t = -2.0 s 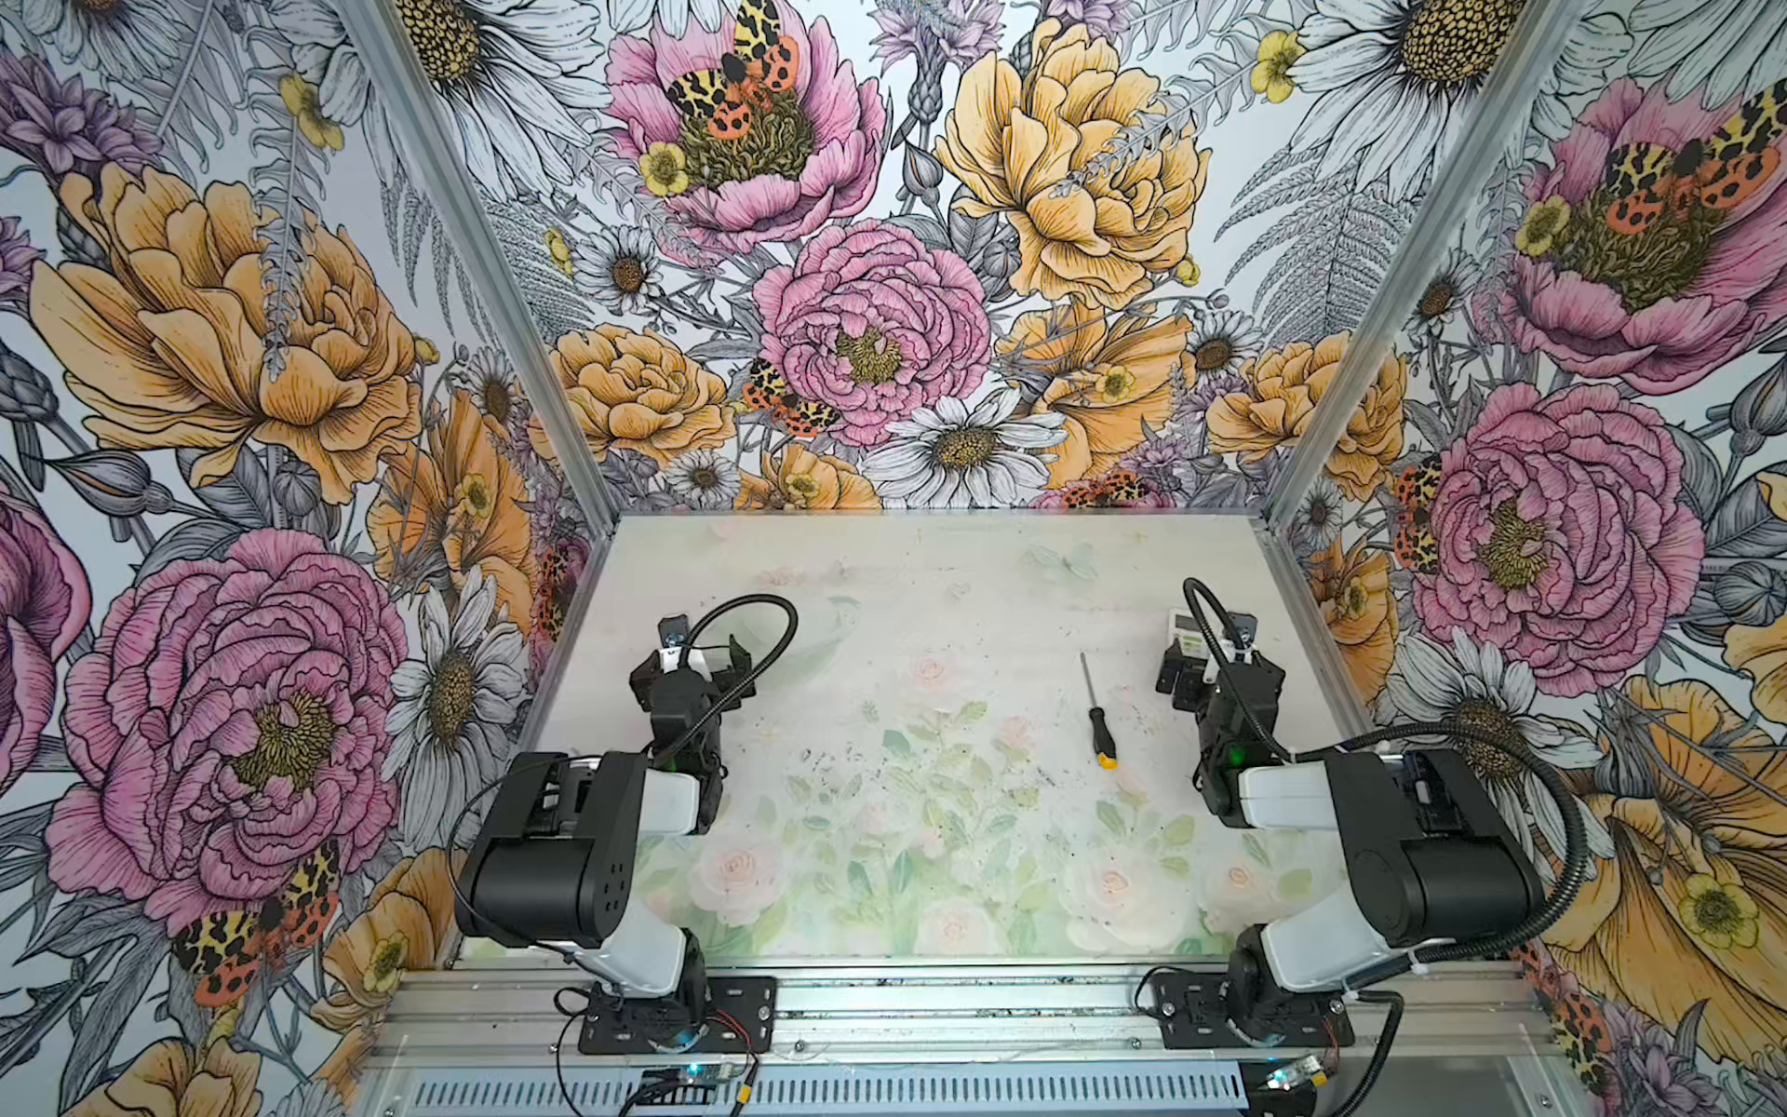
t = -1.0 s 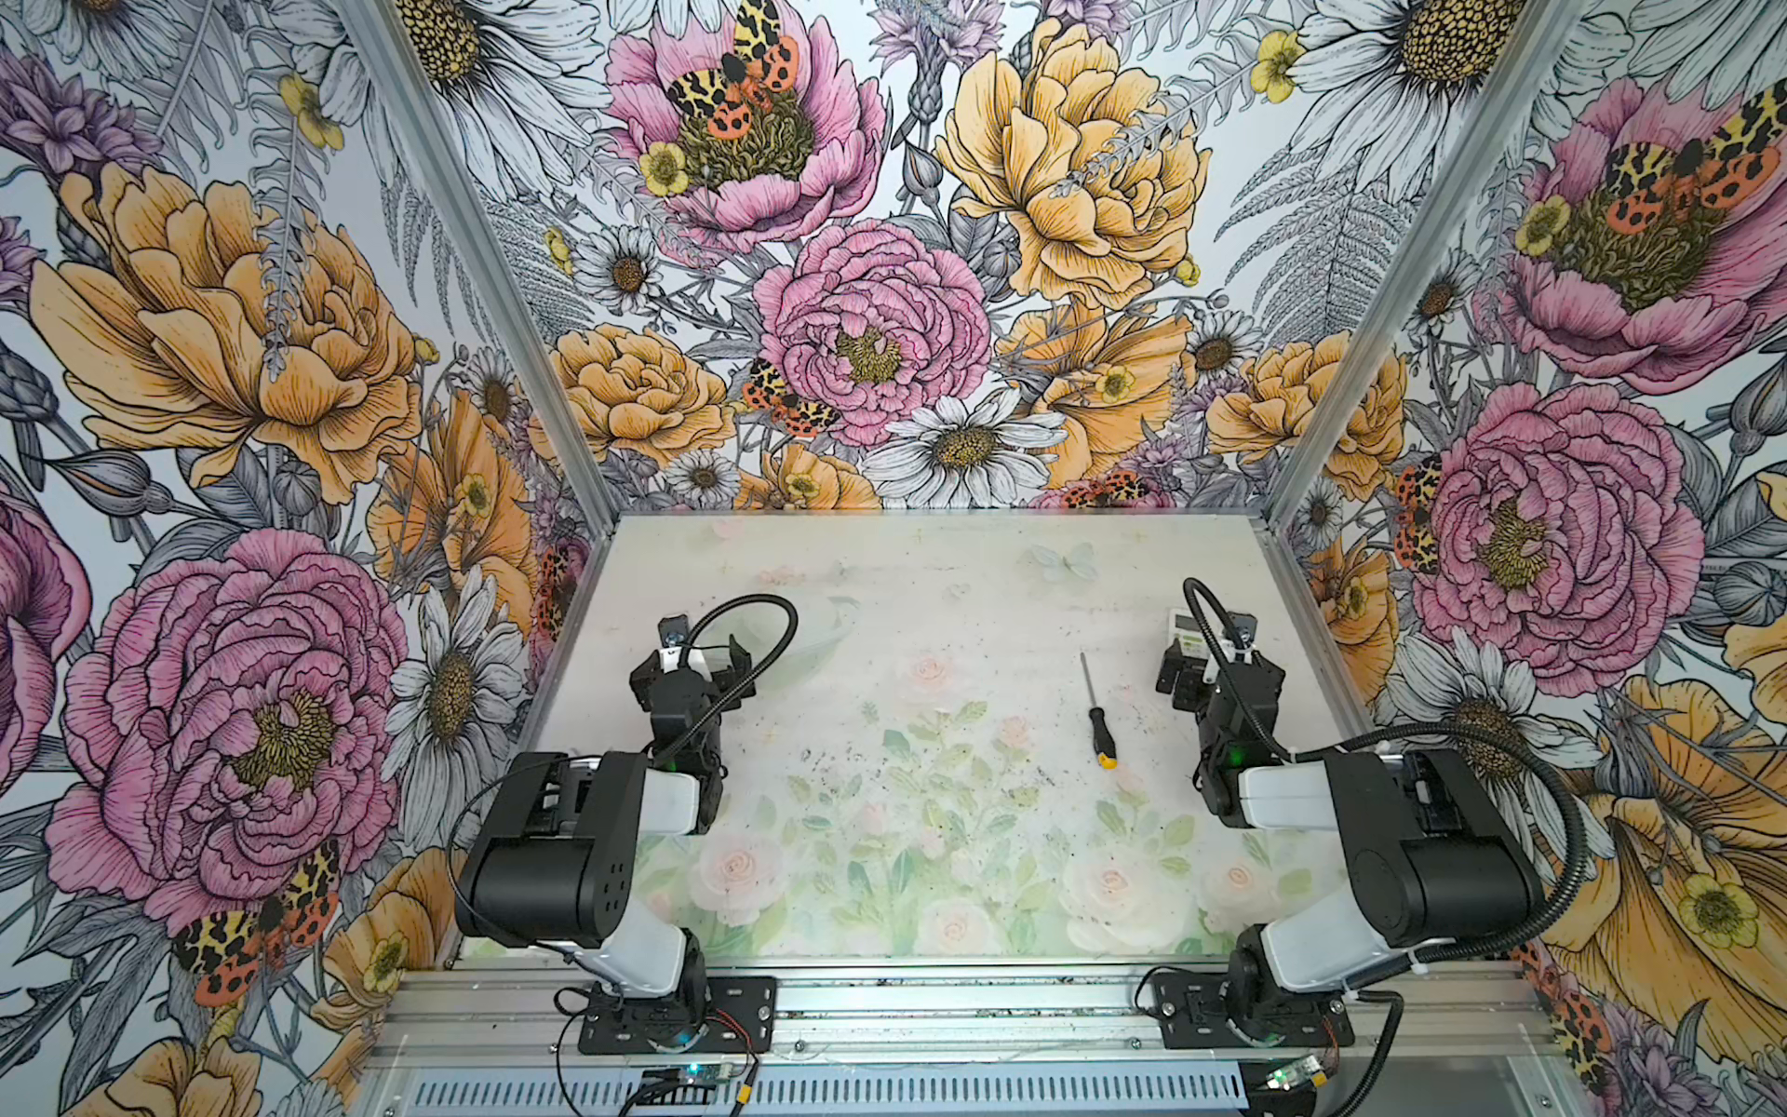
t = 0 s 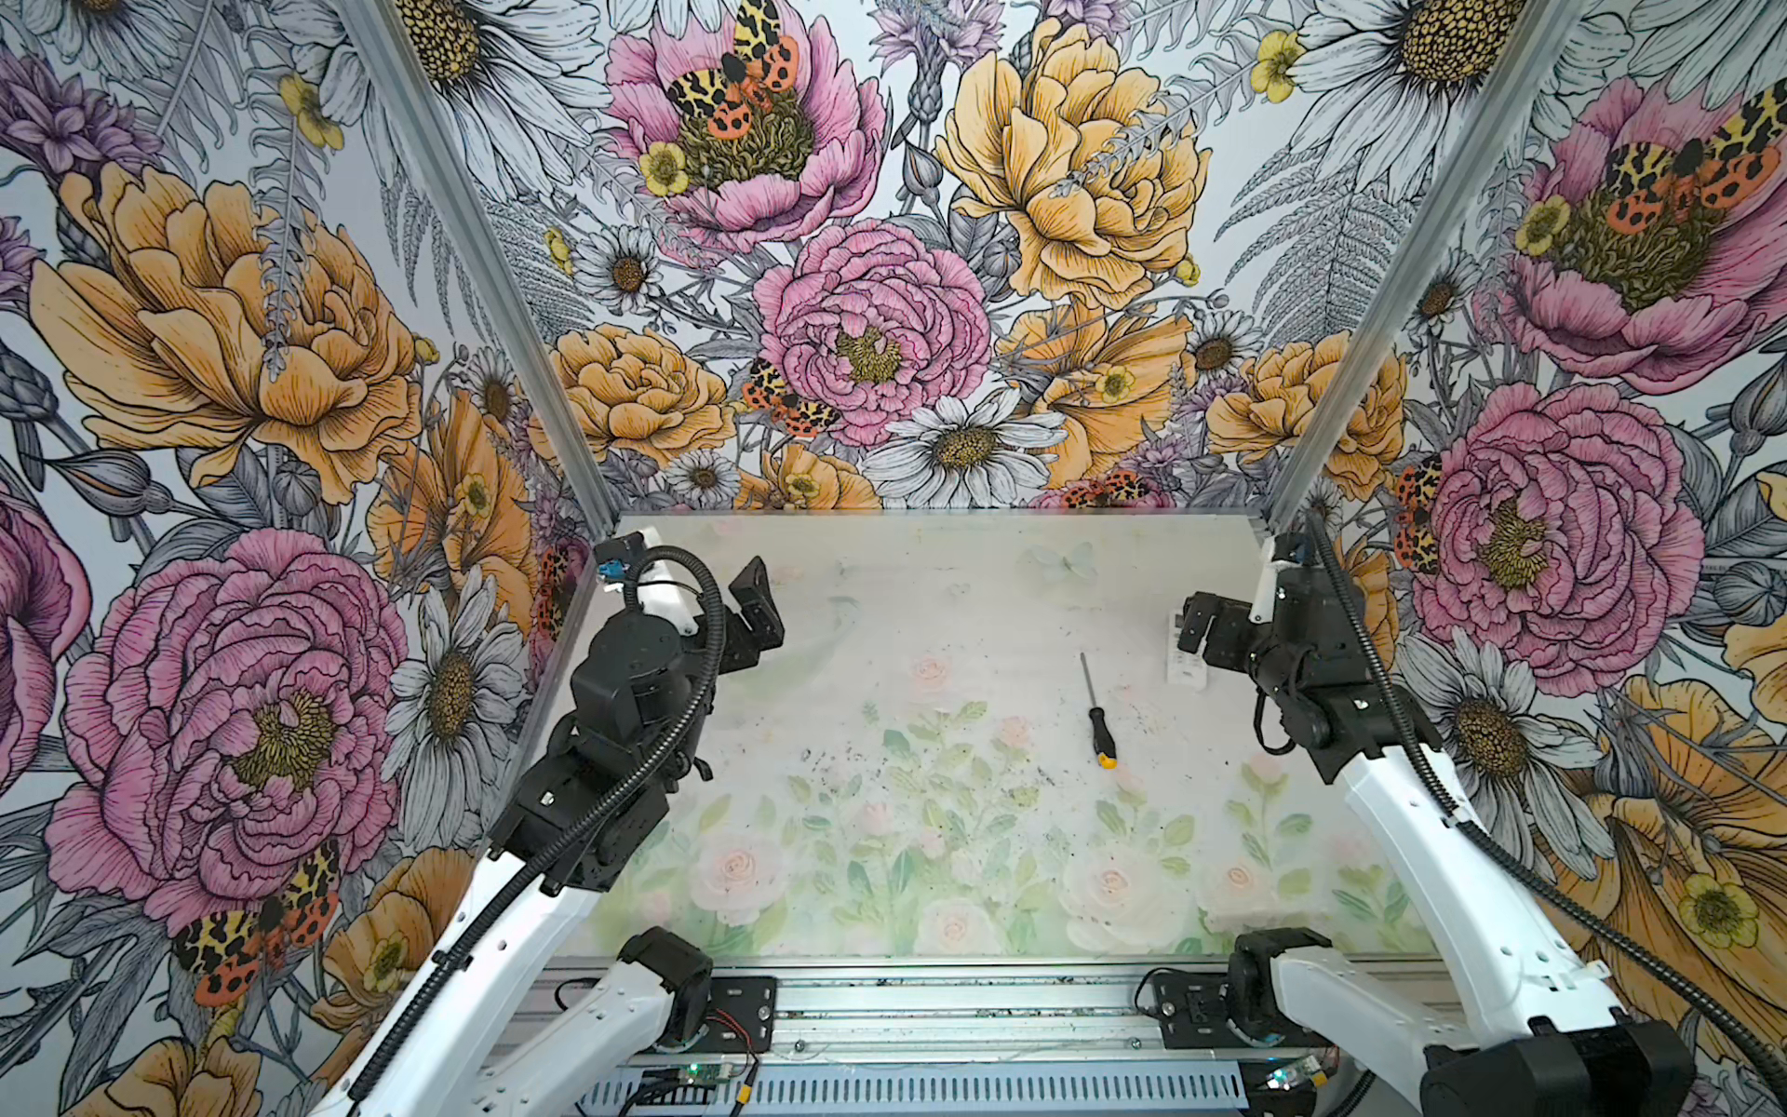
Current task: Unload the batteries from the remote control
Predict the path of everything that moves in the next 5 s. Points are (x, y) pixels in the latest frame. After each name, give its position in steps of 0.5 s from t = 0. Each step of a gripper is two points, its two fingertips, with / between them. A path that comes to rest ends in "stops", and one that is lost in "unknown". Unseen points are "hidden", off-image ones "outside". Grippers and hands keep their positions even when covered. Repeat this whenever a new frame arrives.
white remote control: (1187, 648) (1187, 648) (1187, 648) (1187, 648) (1187, 648) (1187, 648) (1132, 633) (1019, 600) (990, 614) (956, 615) (934, 596)
robot's left gripper: (675, 588)/(760, 564) (782, 650)/(859, 631) (868, 659)/(936, 641) (887, 654)/(951, 633) (887, 648)/(950, 625) (886, 646)/(947, 621) (917, 619)/(964, 582) (951, 606)/(982, 569) (960, 606)/(979, 581) (961, 602)/(966, 595) (903, 568)/(906, 560)
robot's right gripper: (1188, 604)/(1268, 622) (1172, 662)/(1248, 685) (1167, 660)/(1232, 677) (1165, 657)/(1217, 670) (1163, 658)/(1209, 668) (1167, 666)/(1202, 674) (1116, 649)/(1151, 649) (1006, 632)/(1038, 624) (977, 647)/(1008, 638) (967, 649)/(997, 642) (997, 538)/(1038, 555)

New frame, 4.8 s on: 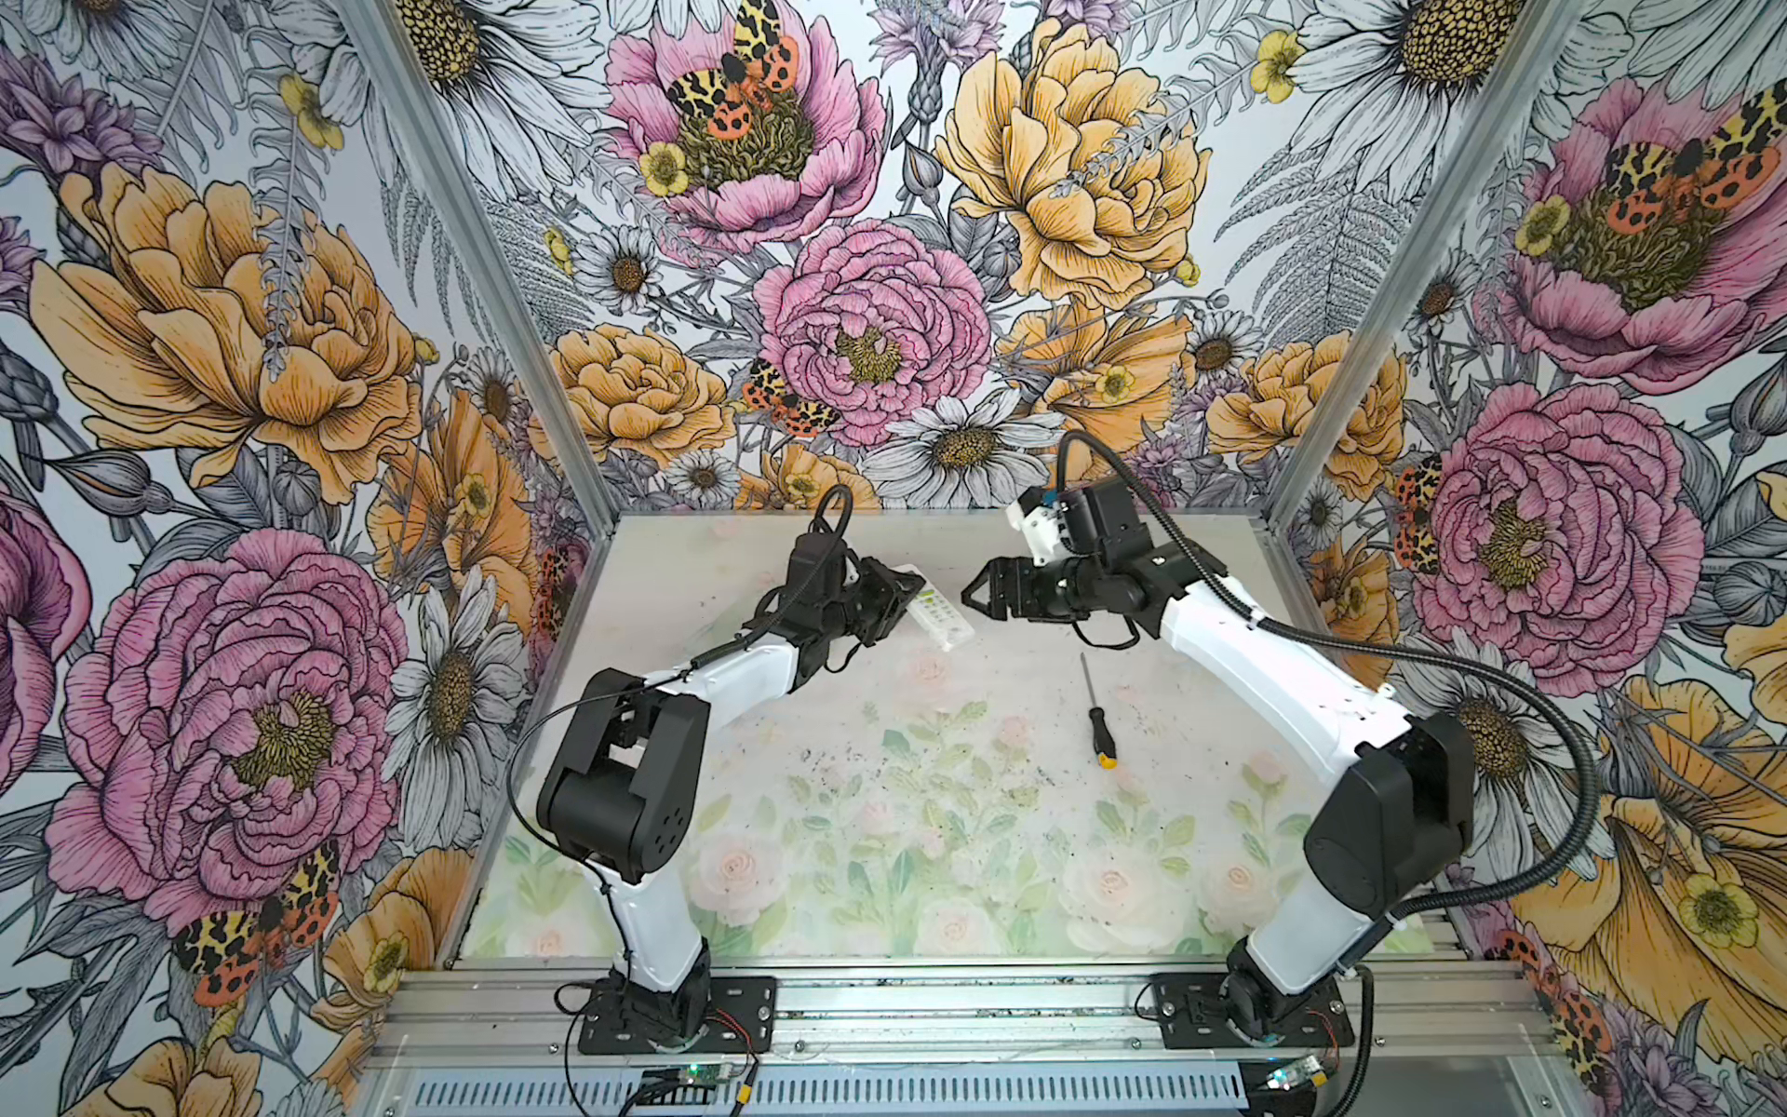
white remote control: (933, 609) (936, 578) (942, 552) (958, 546) (974, 539) (944, 595) (906, 609) (870, 589) stops
robot's left gripper: (918, 589)/(922, 581) (915, 542)/(916, 534) (933, 535)/(934, 526) (940, 524)/(941, 511) (893, 558)/(907, 504) (919, 587)/(935, 534) (916, 599)/(919, 589) (857, 573)/(859, 564) stops
robot's right gripper: (967, 595)/(1011, 598) (977, 558)/(998, 587) (959, 542)/(970, 565) (961, 547)/(962, 552) (985, 542)/(992, 543) (945, 599)/(952, 590) (919, 623)/(923, 609) (904, 667)/(947, 607) (968, 553)/(994, 577) (903, 589)/(918, 623) (890, 604)/(901, 633)

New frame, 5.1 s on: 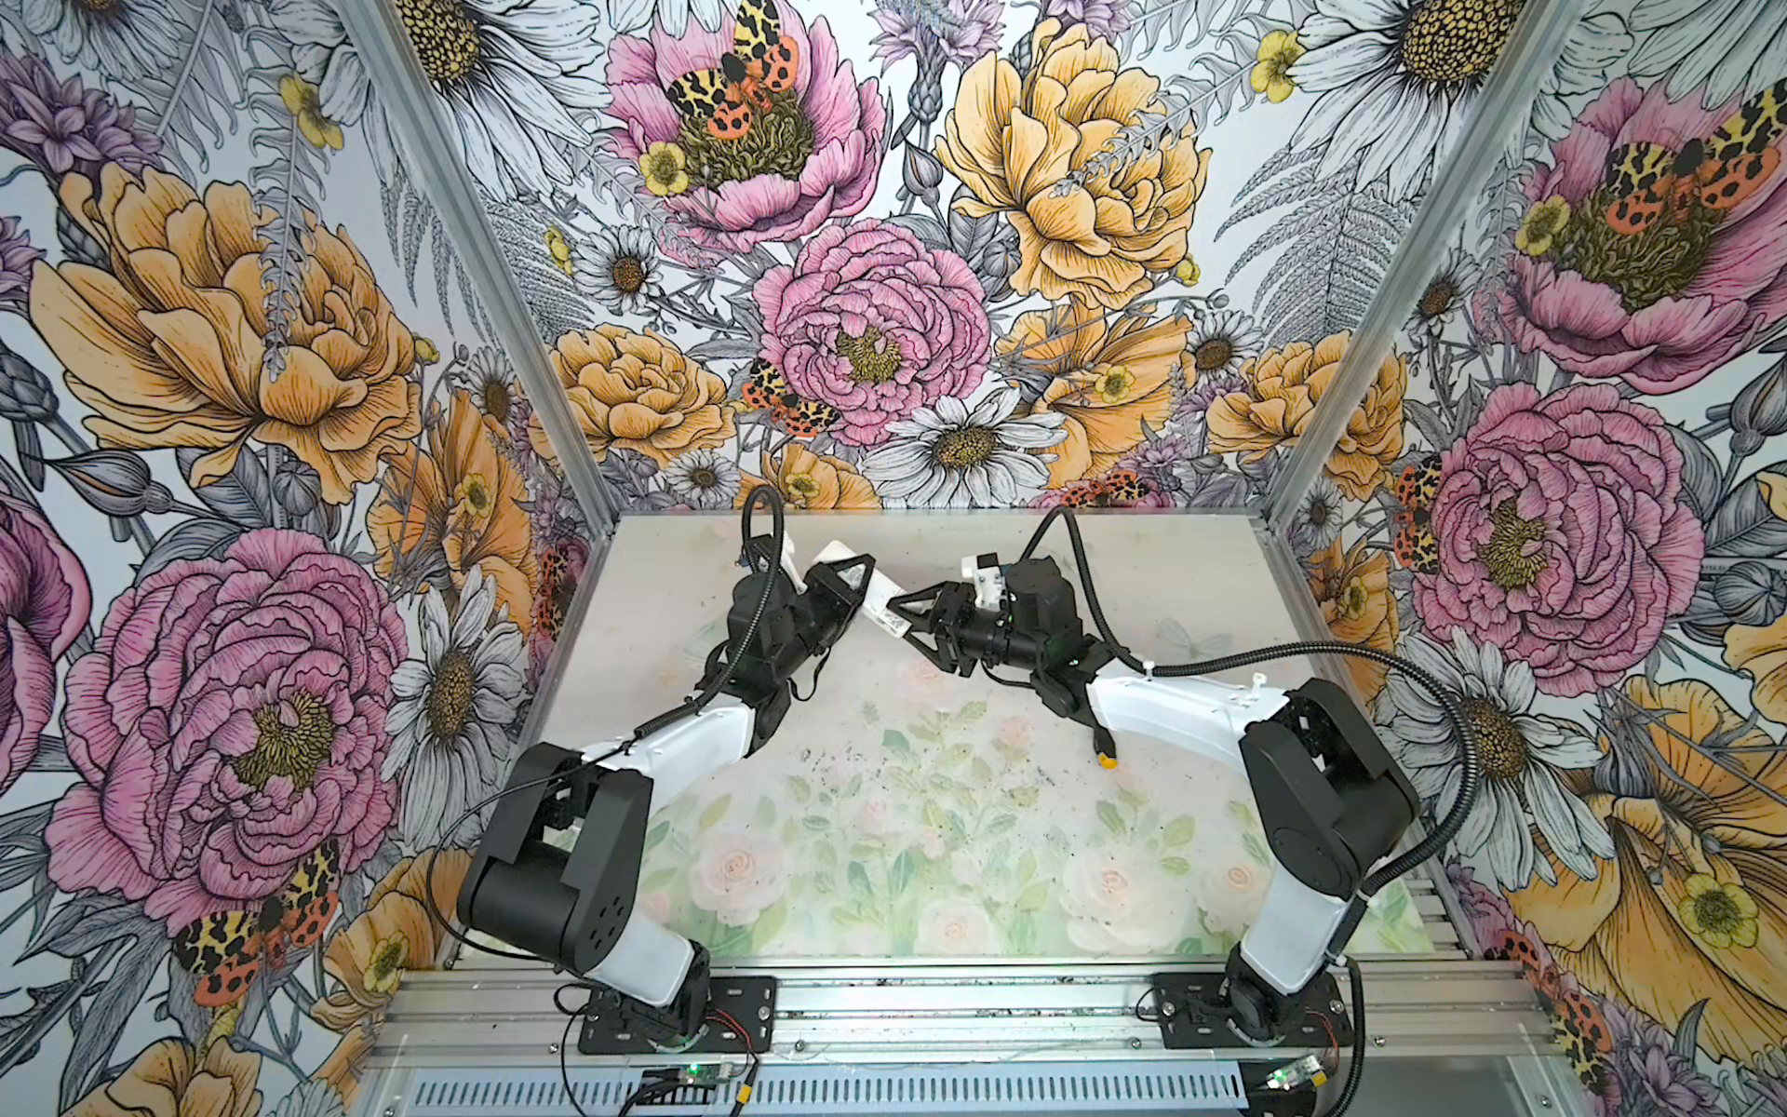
white remote control: (868, 589) (865, 585) (863, 581) (863, 584) (863, 587) (865, 604) (867, 621) (883, 661) (882, 709) (891, 720) (891, 725)
white battery cover: (896, 612) (893, 608) (891, 606) (901, 612) (915, 617) (940, 631) (965, 645) (989, 685) (1007, 708) (1022, 707) (1025, 707)
robot's left gripper: (868, 566)/(872, 560) (861, 558)/(864, 551) (859, 558)/(862, 552) (859, 561)/(862, 554) (859, 562)/(863, 555) (866, 580)/(871, 573) (860, 590)/(865, 584) (886, 641)/(891, 635) (882, 683)/(887, 676) (861, 718)/(890, 675) (832, 752)/(867, 696)
robot's right gripper: (890, 603)/(899, 628) (890, 598)/(894, 613) (893, 607)/(899, 624) (897, 611)/(901, 623) (899, 609)/(902, 618) (901, 614)/(902, 618) (918, 624)/(919, 625) (982, 682)/(982, 683) (1010, 701)/(1011, 701) (1006, 683)/(1038, 696) (1029, 664)/(1073, 681)

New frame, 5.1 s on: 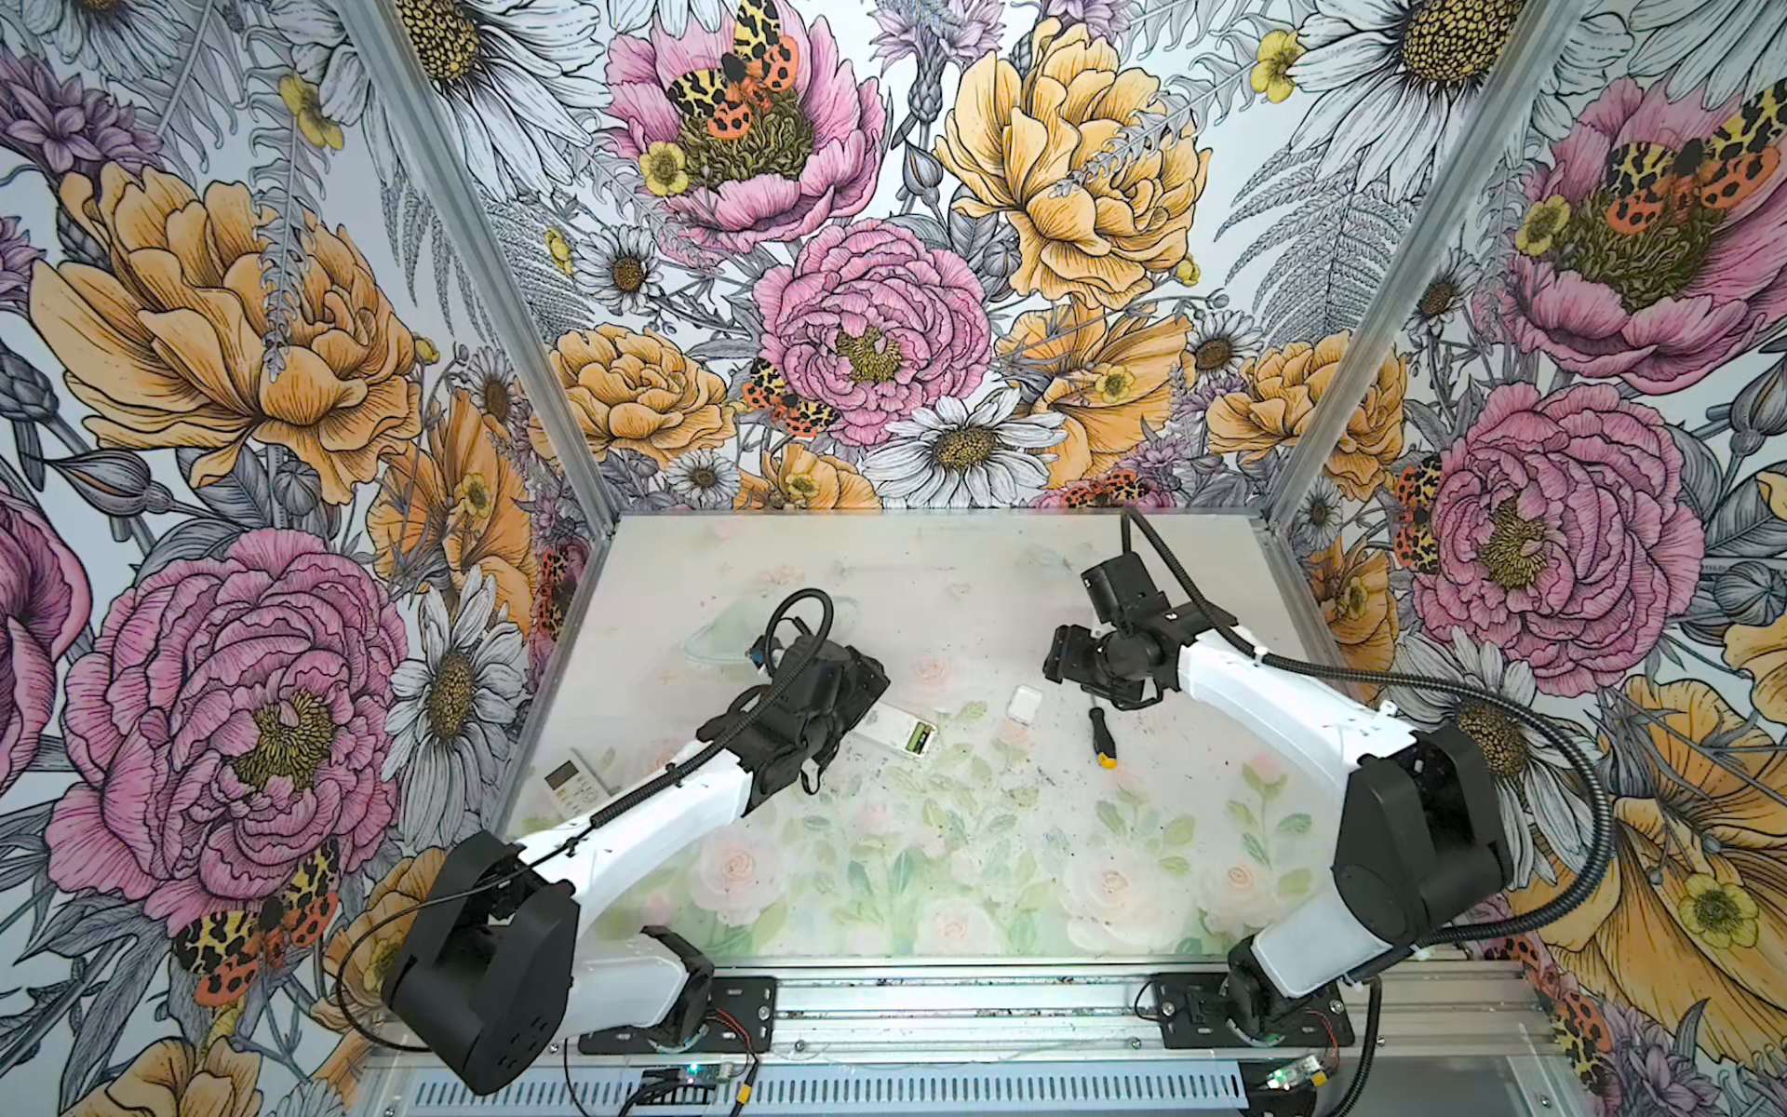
black and yellow screwdriver: (1097, 715) (1097, 715) (1097, 714) (1083, 691) (1040, 662) (965, 673) (949, 674) (944, 652) (952, 581) (966, 564) (969, 564)
robot's left gripper: (836, 717)/(878, 666) (835, 573)/(903, 555) (833, 600)/(898, 580) (822, 623)/(872, 587) (884, 641)/(912, 590) (919, 648)/(937, 596) (920, 635)/(925, 619) (906, 618)/(906, 616) (893, 553)/(892, 551) (910, 540)/(909, 538) (914, 540)/(913, 538)
robot's right gripper: (1048, 668)/(1095, 683) (1078, 740)/(1125, 742) (1087, 742)/(1115, 741) (1099, 731)/(1115, 728) (1049, 689)/(1064, 680) (1002, 688)/(1014, 674) (982, 692)/(992, 676) (956, 665)/(995, 626) (1022, 525)/(1054, 528) (993, 538)/(1011, 545) (969, 555)/(989, 558)

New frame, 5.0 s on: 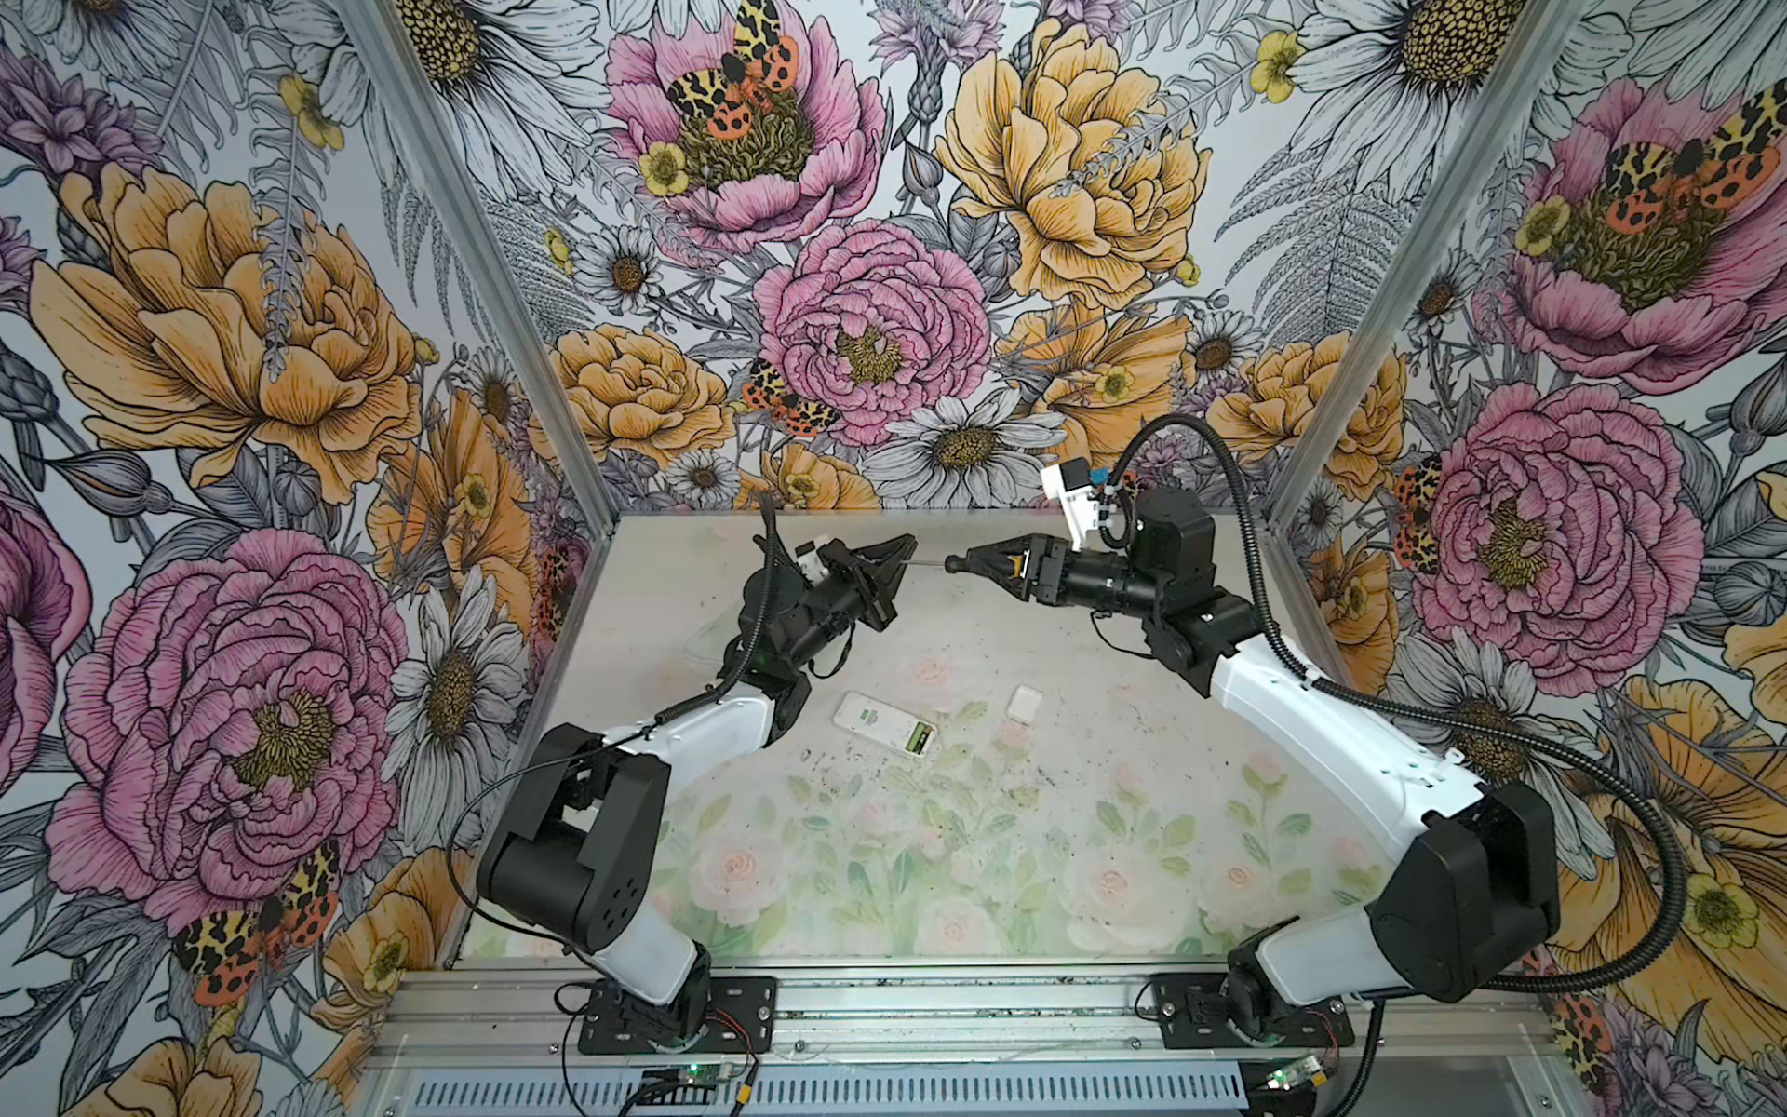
black and yellow screwdriver: (969, 564) (972, 564) (992, 568) (1048, 588) (1078, 618) (1090, 620) (1100, 623) (1102, 628) (1092, 631) stops
robot's left gripper: (914, 540)/(913, 538) (918, 543)/(917, 541) (909, 576)/(897, 523) (780, 577)/(832, 542) (850, 699)/(898, 756) (886, 708)/(916, 773) (898, 677)/(930, 736) (868, 672)/(907, 730) (816, 711)/(857, 762) (816, 716)/(853, 759) (832, 733)/(855, 761)
robot's right gripper: (969, 555)/(989, 558) (963, 555)/(975, 559) (972, 559)/(979, 561) (1051, 577)/(1062, 584) (1067, 607)/(1080, 613) (1077, 609)/(1090, 615) (1090, 611)/(1103, 617) (1090, 617)/(1103, 623) (1082, 622)/(1095, 627) stops

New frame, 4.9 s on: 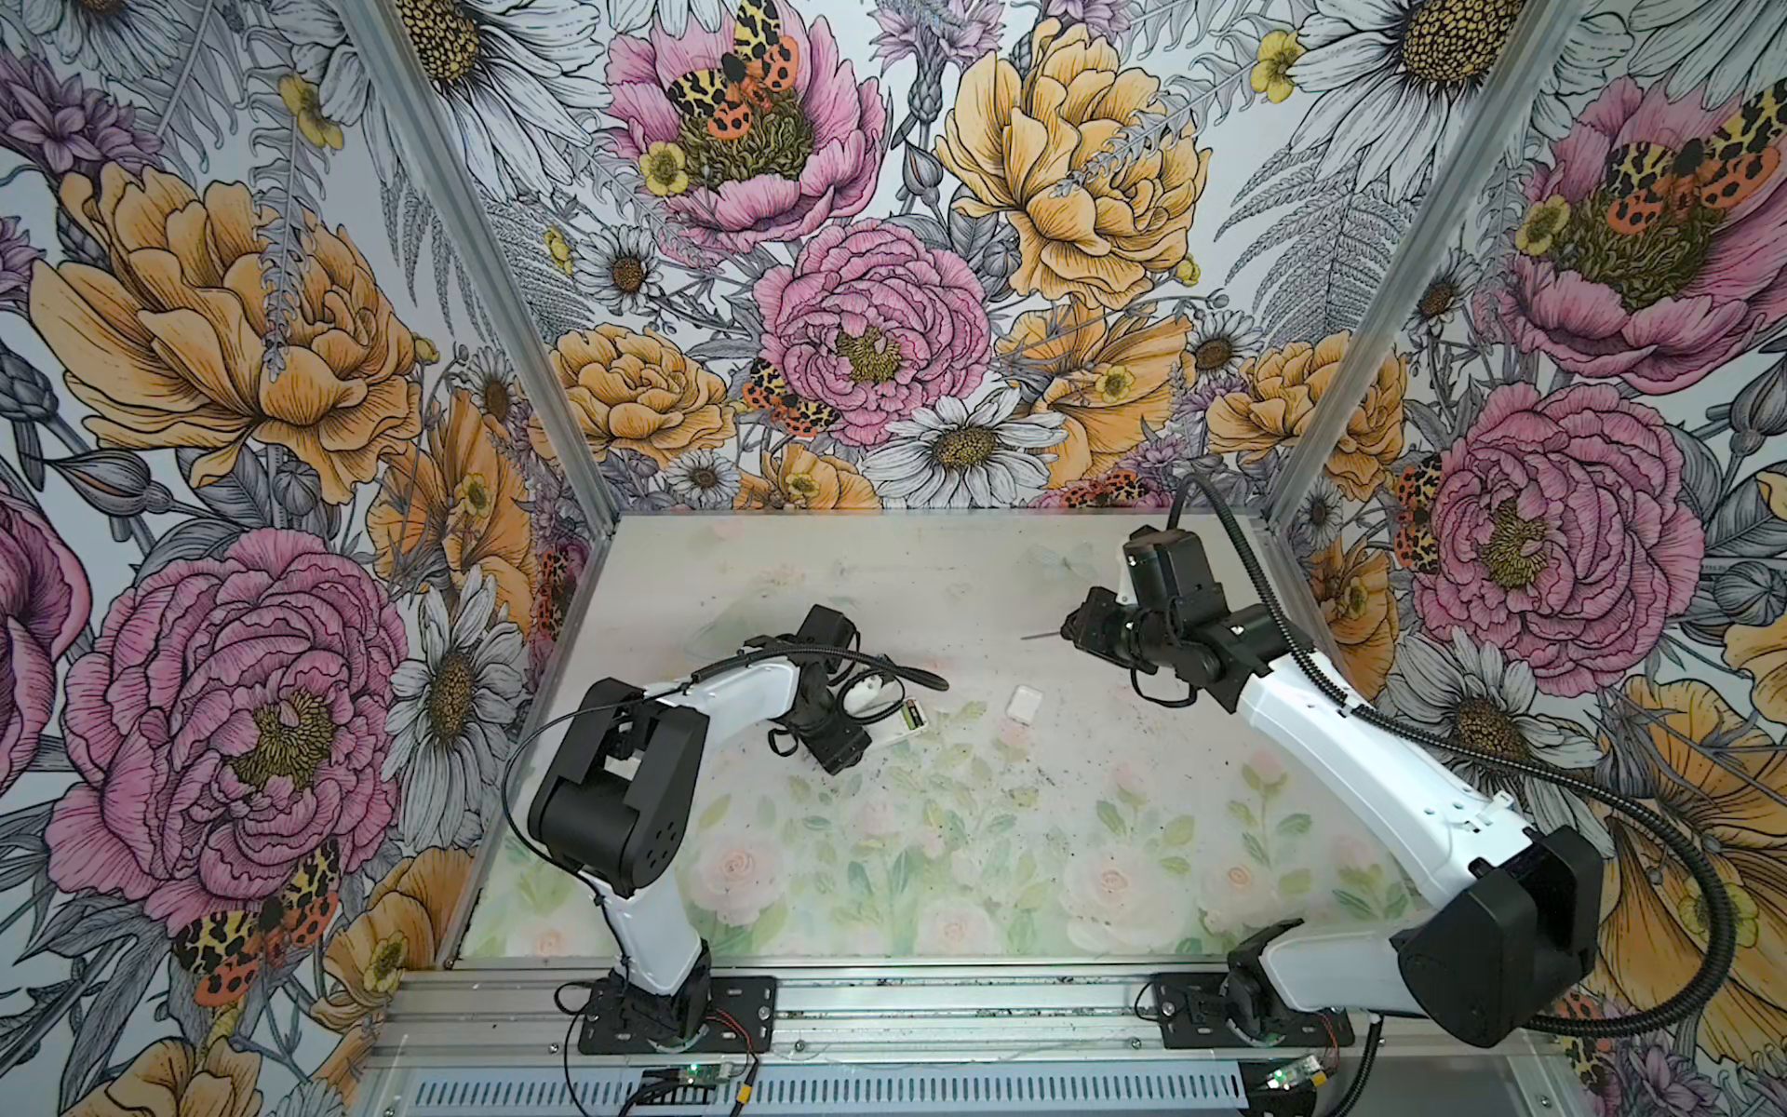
white remote control: (877, 723) (895, 721) (912, 730) stops
black and yellow screwdriver: (1081, 631) (1081, 634) (1036, 681) (1016, 703) (1014, 707) (1005, 707) stops
robot's left gripper: (825, 728)/(854, 762) (848, 734)/(870, 762) (900, 735)/(918, 770) stops
robot's right gripper: (1070, 621)/(1082, 627) (1069, 624)/(1082, 628) (1017, 688)/(1030, 689) (1009, 705)/(1022, 704) stops

